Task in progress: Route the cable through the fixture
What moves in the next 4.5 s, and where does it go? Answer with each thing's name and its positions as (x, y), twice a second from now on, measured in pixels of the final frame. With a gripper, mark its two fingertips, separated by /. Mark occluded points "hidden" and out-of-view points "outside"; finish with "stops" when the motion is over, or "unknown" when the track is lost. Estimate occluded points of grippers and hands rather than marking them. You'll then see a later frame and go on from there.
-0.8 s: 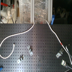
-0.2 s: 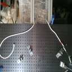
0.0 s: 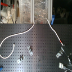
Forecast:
white cable with red mark: (31, 38) (31, 36) (30, 35) (30, 34) (29, 33) (29, 33) stops
robot's right gripper: (68, 62)/(69, 62) (65, 59)/(66, 59) (64, 56)/(65, 55) (61, 53)/(61, 52) (58, 50)/(58, 49) (56, 50)/(57, 49) (56, 52)/(57, 51) (57, 51)/(57, 51) (57, 50)/(57, 50) (54, 50)/(55, 49)

